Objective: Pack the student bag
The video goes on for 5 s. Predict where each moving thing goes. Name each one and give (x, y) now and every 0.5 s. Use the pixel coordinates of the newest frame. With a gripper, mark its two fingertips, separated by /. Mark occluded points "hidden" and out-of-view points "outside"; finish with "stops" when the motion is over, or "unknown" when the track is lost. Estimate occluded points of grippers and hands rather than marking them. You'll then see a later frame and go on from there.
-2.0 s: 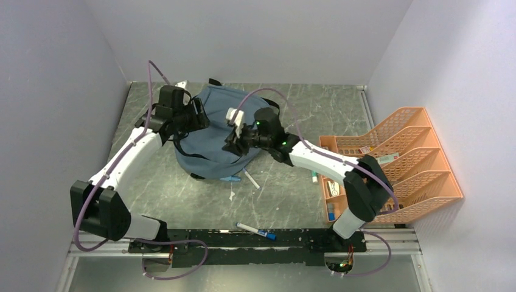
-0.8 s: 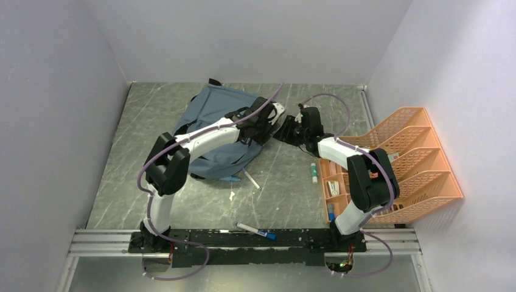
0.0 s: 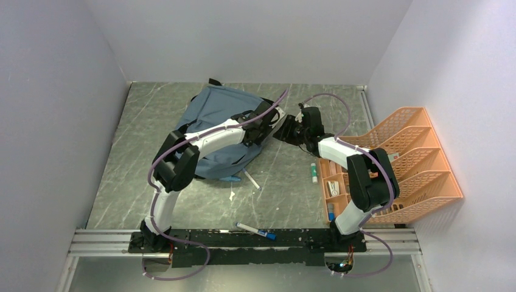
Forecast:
robot's right gripper: (274, 135)/(281, 137) (274, 135)/(281, 137) (268, 132)/(274, 135) (261, 131)/(266, 136) (255, 130)/(259, 136) (255, 133)/(256, 134) (255, 132)/(255, 132) (254, 131)/(254, 131) (258, 128)/(261, 131) (265, 128)/(272, 132) (253, 129)/(264, 135)

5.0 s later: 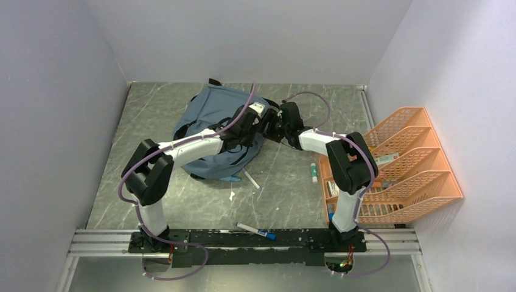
robot's left gripper: (252, 138)/(252, 138) (254, 140)/(254, 140) (248, 142)/(248, 142) (238, 143)/(238, 143) (224, 149)/(224, 149) (223, 145)/(223, 145) (222, 138)/(222, 138) stops
robot's right gripper: (252, 129)/(263, 135) (252, 133)/(254, 135) (252, 131)/(252, 131) (255, 130)/(255, 130) (263, 122)/(263, 122) (280, 91)/(292, 94) (283, 90)/(304, 89) (234, 147)/(240, 128) (230, 156)/(233, 139) (226, 148)/(227, 141) (226, 150)/(227, 141)

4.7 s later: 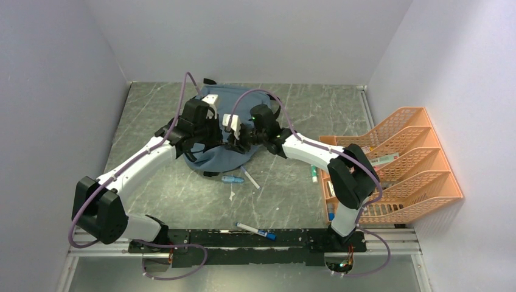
blue backpack: (228, 127) (229, 127) (229, 127) (229, 126) (229, 125) (230, 127) (231, 128) (232, 128) (234, 128) (239, 129) (239, 131)
robot's left gripper: (222, 137)/(222, 137) (222, 136)/(222, 136) (217, 138)/(217, 138) (190, 137)/(190, 137) (186, 130)/(186, 130) (195, 131)/(195, 131) (195, 135)/(195, 135) (196, 133)/(196, 133) (194, 129)/(194, 129) (199, 128)/(199, 128) (203, 129)/(203, 129)
robot's right gripper: (226, 148)/(227, 140) (226, 150)/(227, 141) (229, 145)/(229, 145) (238, 144)/(238, 143) (244, 139)/(247, 132) (215, 150)/(220, 131) (203, 154)/(207, 136) (205, 148)/(205, 147) (223, 148)/(223, 148) (237, 156)/(238, 152) (216, 154)/(222, 137)

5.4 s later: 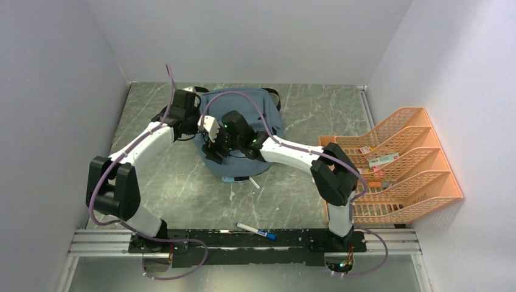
blue backpack: (239, 131) (239, 132) (239, 133) (239, 133) (239, 133) (239, 133) (243, 127) (240, 120) stops
robot's left gripper: (203, 128)/(203, 128) (206, 129)/(206, 129) (206, 127)/(206, 127) (195, 113)/(208, 110) (189, 139)/(205, 131) (206, 154)/(221, 148) (221, 148)/(221, 148) (206, 119)/(206, 119) (188, 131)/(202, 126) (194, 142)/(208, 135) (209, 146)/(209, 146)
robot's right gripper: (206, 157)/(212, 142) (215, 155)/(215, 155) (216, 158)/(216, 157) (212, 157)/(218, 143) (257, 131)/(273, 126) (270, 137)/(286, 137) (269, 126)/(285, 127) (271, 105)/(286, 107) (264, 104)/(279, 105) (264, 94)/(277, 95) (271, 98)/(271, 98)

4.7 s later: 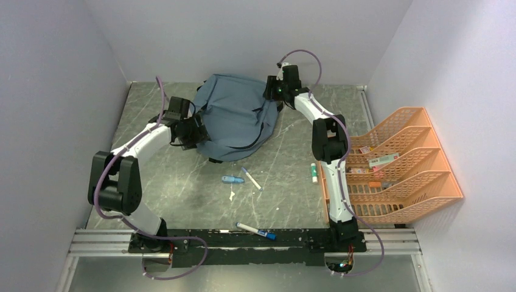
blue backpack: (235, 116) (239, 117) (243, 115) (240, 119) (242, 120) (243, 121) stops
robot's left gripper: (198, 146)/(211, 139) (210, 144)/(210, 144) (205, 116)/(205, 116) (190, 114)/(206, 108) (187, 137)/(203, 130) (199, 130)/(202, 129) (194, 118)/(203, 115) (189, 122)/(202, 115) (207, 143)/(220, 136) (209, 145)/(221, 137) (212, 146)/(217, 142)
robot's right gripper: (264, 95)/(274, 96) (275, 100)/(275, 100) (283, 123)/(283, 123) (277, 129)/(287, 131) (281, 110)/(294, 113) (283, 120)/(285, 120) (279, 135)/(284, 136) (273, 120)/(281, 119) (240, 134)/(248, 131) (238, 137)/(246, 134) (236, 137)/(241, 135)

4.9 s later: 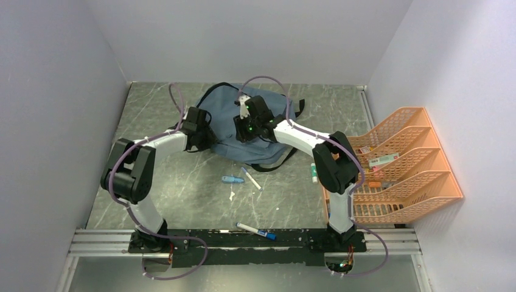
robot's left gripper: (211, 146)/(218, 142) (213, 145)/(215, 144) (213, 145)/(215, 144) (214, 144)/(214, 144) (214, 144)/(214, 144) (214, 144)/(214, 144) (211, 143)/(211, 143) (205, 143)/(205, 143) stops
robot's right gripper: (237, 138)/(242, 135) (236, 137)/(241, 135) (237, 138)/(241, 136) (240, 135)/(240, 135) (240, 133)/(243, 132) (241, 132)/(243, 131) (245, 128)/(245, 128) (252, 115)/(253, 114) (236, 129)/(242, 124) (230, 132)/(236, 125) (232, 133)/(233, 132)

